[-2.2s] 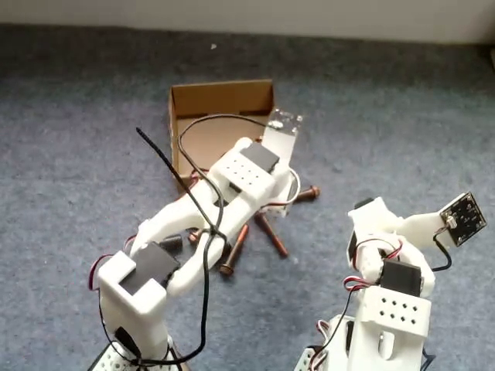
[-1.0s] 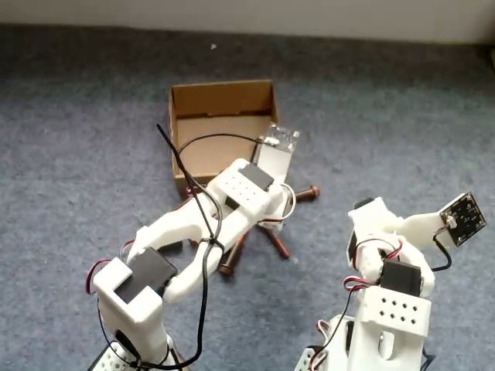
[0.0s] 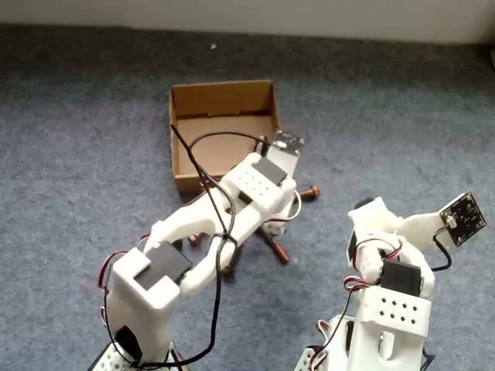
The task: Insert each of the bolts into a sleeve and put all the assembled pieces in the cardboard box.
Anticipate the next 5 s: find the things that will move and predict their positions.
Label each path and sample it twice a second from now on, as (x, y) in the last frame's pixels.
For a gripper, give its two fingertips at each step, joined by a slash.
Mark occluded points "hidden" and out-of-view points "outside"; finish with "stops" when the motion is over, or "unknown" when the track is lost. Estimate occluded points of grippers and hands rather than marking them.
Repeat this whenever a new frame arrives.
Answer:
copper bolt: (272, 241) (270, 238) (265, 231) (261, 227) (261, 227) (263, 227) (258, 224) (242, 211) (225, 193) (212, 183) (198, 175)
black sleeve: hidden hidden hidden hidden hidden hidden hidden hidden hidden (310, 204) (242, 221)
left gripper: (261, 234)/(271, 231) (259, 227)/(271, 225) (253, 218)/(269, 219) (250, 214)/(269, 217) (252, 217)/(271, 220) (256, 216)/(270, 218) (254, 213)/(265, 215) (238, 201)/(250, 204) (220, 181)/(233, 184) (207, 169)/(222, 171) (190, 162)/(207, 162)
right gripper: (367, 200)/(381, 209) (367, 200)/(381, 209) (367, 200)/(381, 209) (367, 200)/(381, 209) (367, 200)/(381, 209) (367, 200)/(381, 209) (367, 200)/(381, 209) (367, 200)/(381, 209) (351, 196)/(366, 205) (300, 201)/(316, 205) (233, 226)/(250, 216)

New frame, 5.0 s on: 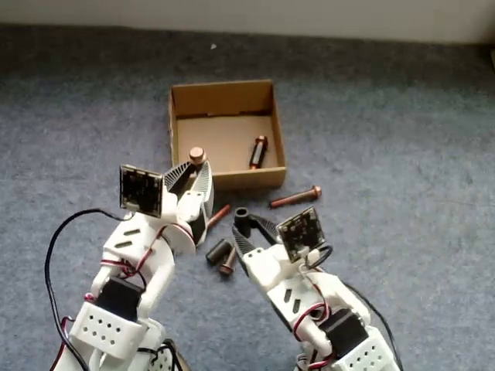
copper bolt: (198, 175) (200, 180) (201, 186) (203, 192) (203, 197) (200, 198) (197, 198) (202, 202) (208, 212) (213, 222) (219, 213)
black sleeve: (242, 221) (234, 221) (226, 221) (218, 221) (213, 223) (209, 224) (207, 224) (208, 224) (210, 223) (213, 221) (217, 212)
left gripper: (190, 162)/(207, 162) (189, 167)/(209, 168) (188, 173)/(212, 174) (187, 179)/(214, 181) (188, 185)/(213, 187) (186, 186)/(210, 188) (183, 186)/(207, 187) (188, 190)/(211, 192) (191, 189)/(220, 200) (194, 188)/(230, 208) (157, 186)/(203, 202)
right gripper: (233, 226)/(250, 216) (225, 228)/(241, 214) (217, 230)/(233, 213) (210, 231)/(225, 211) (206, 233)/(218, 210) (203, 235)/(214, 209) (201, 236)/(212, 209) (202, 237)/(213, 208) (205, 235)/(217, 206) (207, 234)/(220, 204) (207, 221)/(223, 199)

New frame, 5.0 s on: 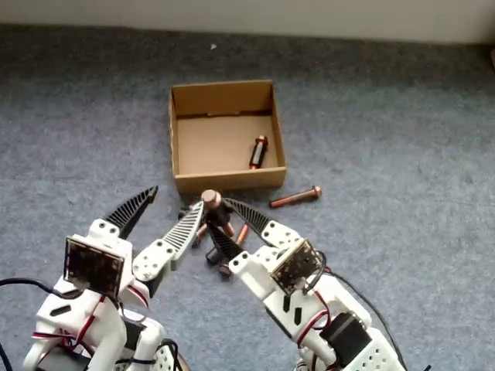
copper bolt: (219, 213) (249, 187) (251, 144) (240, 142) (235, 145) (235, 151) hidden (241, 152) hidden hidden (241, 152)
black sleeve: (217, 212) (247, 183) (248, 139) (239, 136) (233, 139) (234, 147) hidden (241, 150) hidden hidden (241, 150)
left gripper: (157, 186)/(203, 202) (125, 185)/(142, 186) (113, 198)/(121, 198) (116, 207)/(124, 207) (118, 213)/(126, 213) stops
right gripper: (207, 221)/(223, 199) (237, 184)/(255, 172) (238, 143)/(258, 136) (229, 140)/(248, 134) (224, 143)/(242, 137) (227, 152)/(245, 147) (232, 149)/(252, 145) (230, 161)/(254, 157) (219, 205)/(245, 202) (211, 236)/(238, 234) (207, 246)/(234, 247)

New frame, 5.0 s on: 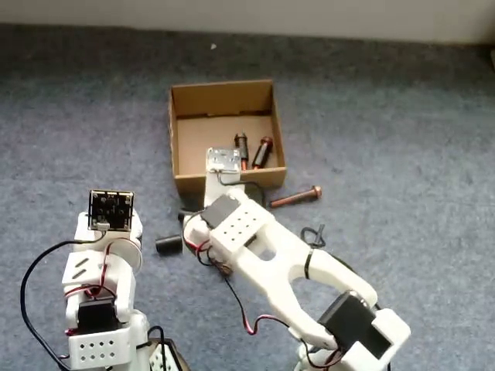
copper bolt: (234, 250) (234, 250) (247, 256) stops
black sleeve: hidden hidden hidden hidden hidden (325, 210) (340, 207) (365, 198) (369, 196) stops
left gripper: (118, 213)/(126, 213) (118, 213)/(126, 213) (118, 213)/(126, 213) (118, 213)/(126, 213) (118, 212)/(126, 212) (119, 211)/(127, 211) (130, 199)/(138, 199) (157, 192)/(166, 197) (192, 206)/(206, 215) (223, 227)/(243, 236) (237, 241)/(254, 247)
right gripper: (207, 246)/(234, 247) (206, 251)/(234, 254) (216, 253)/(238, 256) (226, 243)/(242, 246) (264, 218)/(281, 222) (306, 209)/(323, 216) (330, 202)/(347, 211) (355, 191)/(372, 203) (360, 189)/(377, 202) stops

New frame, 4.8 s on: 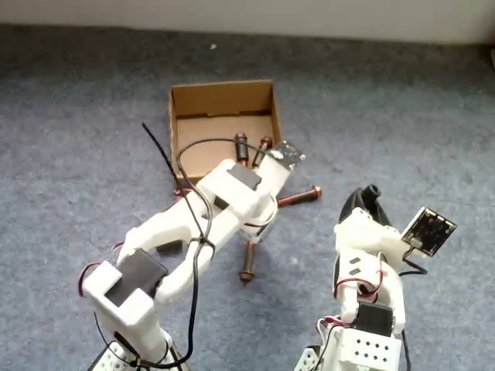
copper bolt: (249, 255) (241, 253) (246, 230) hidden hidden (236, 210) hidden (230, 211) stops
left gripper: (235, 238)/(256, 243) (241, 246)/(251, 253) (244, 221)/(254, 228) (253, 196)/(264, 203) (250, 191)/(261, 196) (236, 199)/(249, 203) (200, 198)/(218, 201) (165, 208)/(197, 213) (189, 189)/(212, 203) (205, 195)/(220, 213) (221, 201)/(229, 224)

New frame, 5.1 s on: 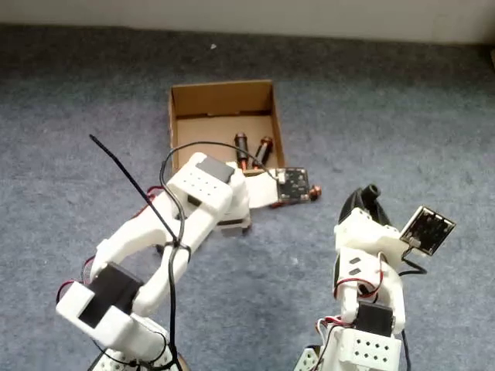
copper bolt: (230, 212) hidden hidden hidden hidden hidden hidden (203, 160) (208, 165) (214, 171) (217, 173)
black sleeve: (369, 196) (369, 196) (369, 196) (369, 196) (366, 196) (344, 194) (293, 195) (243, 200) (229, 206) (224, 212) (222, 214)
left gripper: (224, 202)/(230, 226) (229, 203)/(232, 223) (233, 204)/(233, 220) (240, 205)/(239, 216) (249, 184)/(252, 195) (244, 163)/(254, 173) (213, 152)/(227, 160) (197, 146)/(213, 149) (199, 150)/(216, 153) (204, 157)/(223, 160) (207, 159)/(225, 162)
right gripper: (360, 189)/(377, 202) (360, 189)/(377, 202) (360, 189)/(377, 202) (360, 189)/(377, 202) (357, 188)/(374, 201) (334, 188)/(352, 197) (281, 192)/(301, 194) (231, 200)/(251, 193) (218, 210)/(237, 196) (215, 221)/(231, 201) (213, 225)/(228, 202)

